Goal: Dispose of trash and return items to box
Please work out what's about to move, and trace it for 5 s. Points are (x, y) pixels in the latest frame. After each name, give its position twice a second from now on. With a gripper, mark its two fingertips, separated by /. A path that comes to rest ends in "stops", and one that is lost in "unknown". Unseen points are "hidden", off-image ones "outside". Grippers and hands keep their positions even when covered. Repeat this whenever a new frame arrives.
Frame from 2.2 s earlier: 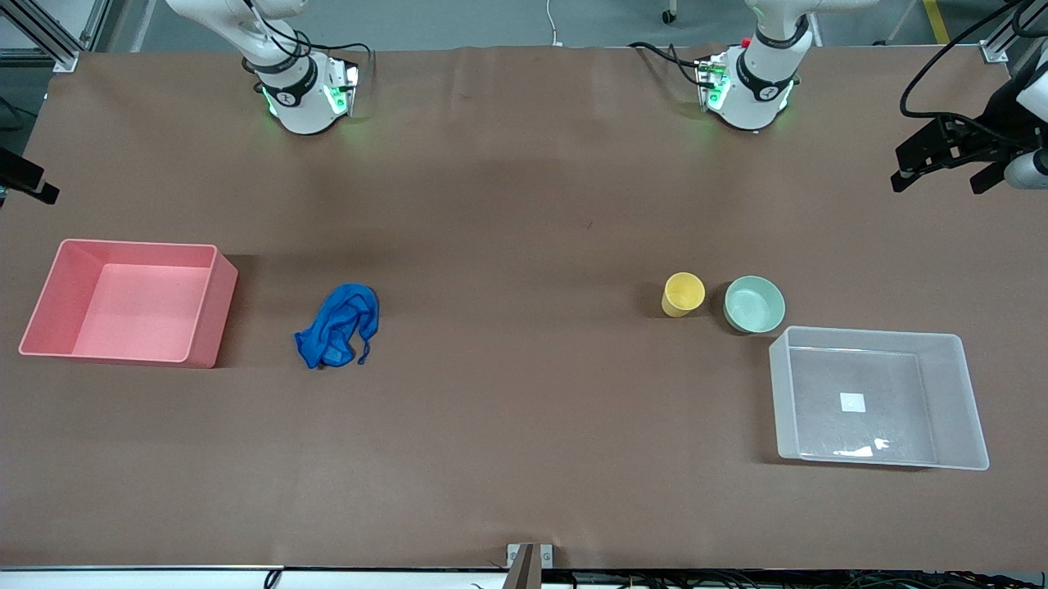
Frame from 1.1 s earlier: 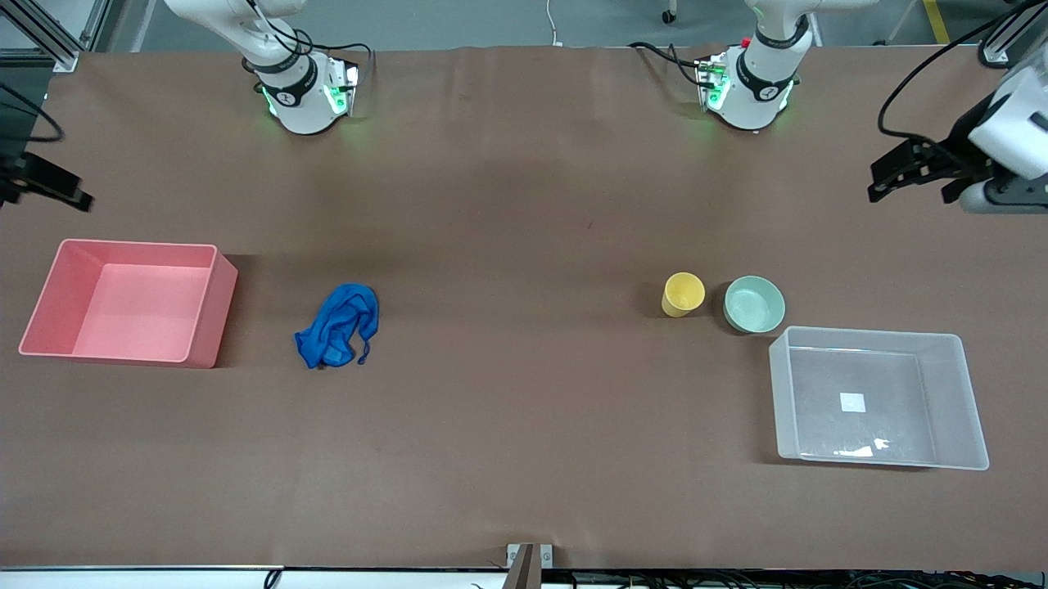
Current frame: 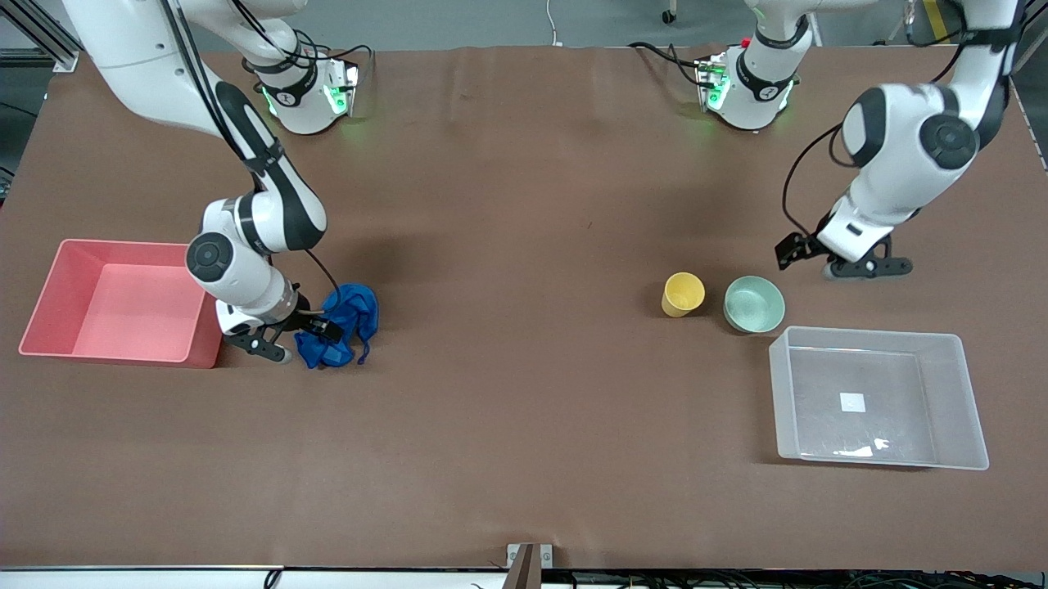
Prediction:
blue cloth: (341, 324) (341, 324) (315, 311) (226, 277) (118, 261) (149, 282) (163, 292) (171, 298) stops
green bowl: (755, 304) (755, 304) (754, 304) (753, 303) (775, 312) (827, 339) (846, 366) (852, 392) (857, 407) stops
robot's left gripper: (783, 265)/(828, 263) (765, 291)/(806, 288) (756, 297)/(787, 294) (772, 304)/(775, 303) (792, 289)/(794, 289) (865, 320)/(867, 320) (890, 394)/(892, 394) (880, 399)/(881, 399) (883, 411)/(891, 411) (924, 401)/(973, 404) (901, 277)/(964, 281)
robot's right gripper: (299, 326)/(336, 339) (312, 330)/(333, 338) (317, 326)/(322, 328) (189, 281)/(196, 282) (45, 267)/(53, 267) (114, 295)/(121, 296) (140, 303)/(166, 303) (46, 279)/(100, 281) (14, 218)/(74, 226) outside/(53, 201) outside/(53, 196)

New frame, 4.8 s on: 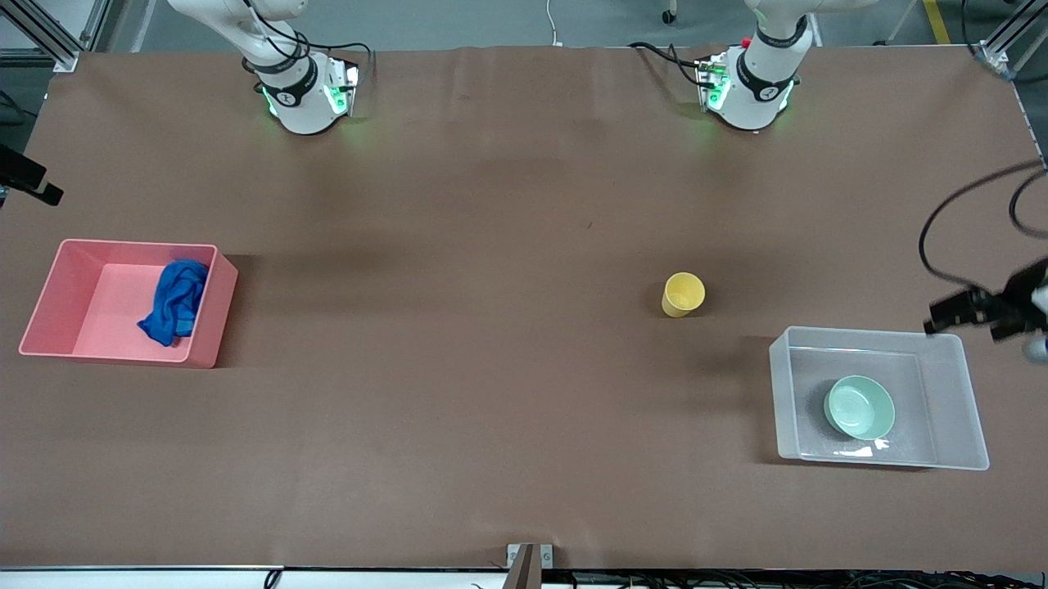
yellow cup: (683, 294) (683, 294) (683, 294) (683, 294) (682, 294) (702, 300) (761, 326) (863, 383) (884, 392) (878, 392) (874, 396)
robot's left gripper: (928, 330)/(989, 335) (843, 242)/(903, 247) (752, 271)/(803, 276) (693, 293)/(735, 299) (685, 299)/(713, 303) (701, 300)/(703, 300) (783, 325)/(785, 325) (886, 386)/(888, 386) (903, 395)/(905, 396) (891, 392)/(896, 392) (907, 402)/(947, 407)

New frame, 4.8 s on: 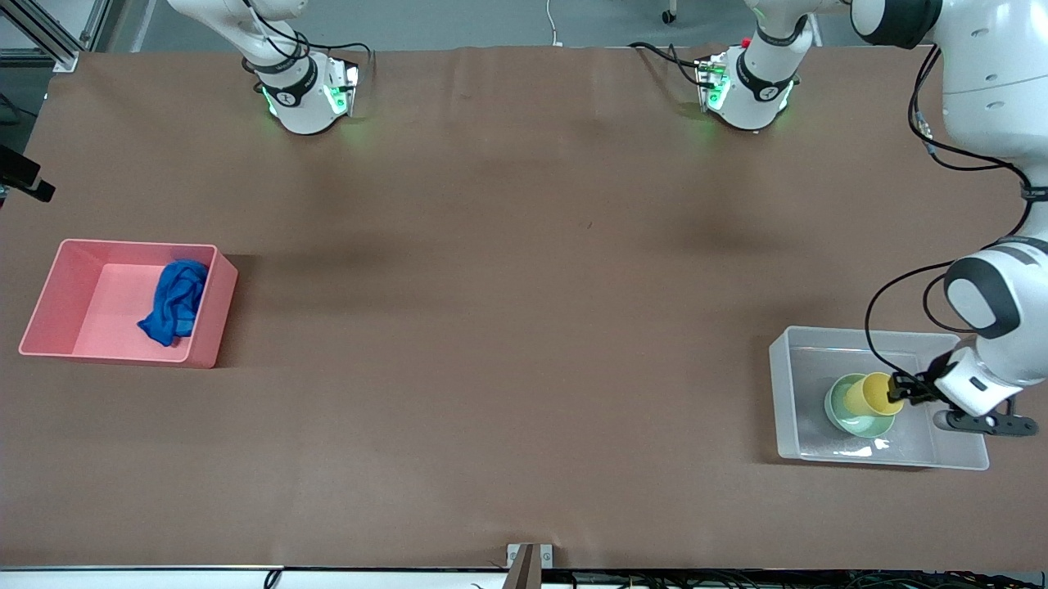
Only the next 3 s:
robot's left gripper: (892, 400)/(912, 402) (916, 355)/(975, 361) (940, 251)/(1014, 255) (933, 198)/(1010, 204) (925, 203)/(999, 208) (920, 206)/(992, 210) (916, 206)/(988, 210)

